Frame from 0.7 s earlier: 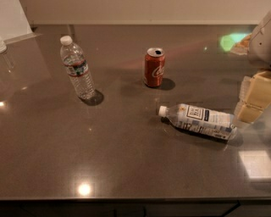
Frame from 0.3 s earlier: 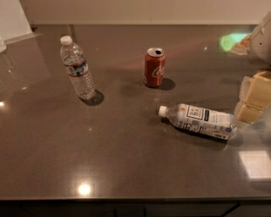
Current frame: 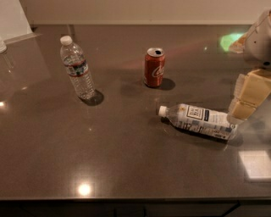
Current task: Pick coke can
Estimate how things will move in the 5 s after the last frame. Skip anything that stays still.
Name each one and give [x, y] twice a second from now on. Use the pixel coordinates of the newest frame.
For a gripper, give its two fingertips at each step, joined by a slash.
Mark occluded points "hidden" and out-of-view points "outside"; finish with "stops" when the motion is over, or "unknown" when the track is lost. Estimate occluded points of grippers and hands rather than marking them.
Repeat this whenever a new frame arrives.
red Coke can: [155, 68] [155, 68] [155, 68] [155, 68] [155, 68] [155, 68] [155, 68] [155, 68] [155, 68] [156, 66] [161, 61]
robot gripper: [232, 121]/[230, 49] [213, 107]/[217, 43] [196, 93]/[206, 37] [182, 81]/[197, 32] [171, 77]/[186, 33] [162, 75]/[175, 36] [155, 75]/[167, 40] [151, 78]/[163, 43] [148, 75]/[158, 49] [148, 70]/[156, 52] [153, 65]/[160, 48]

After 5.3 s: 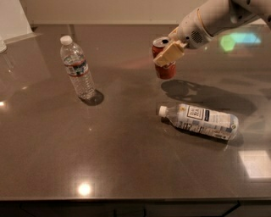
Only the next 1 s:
red Coke can: [164, 58] [173, 58] [181, 58]
robot gripper: [156, 62]/[163, 45] [166, 63]/[170, 44] [173, 64]/[177, 45]

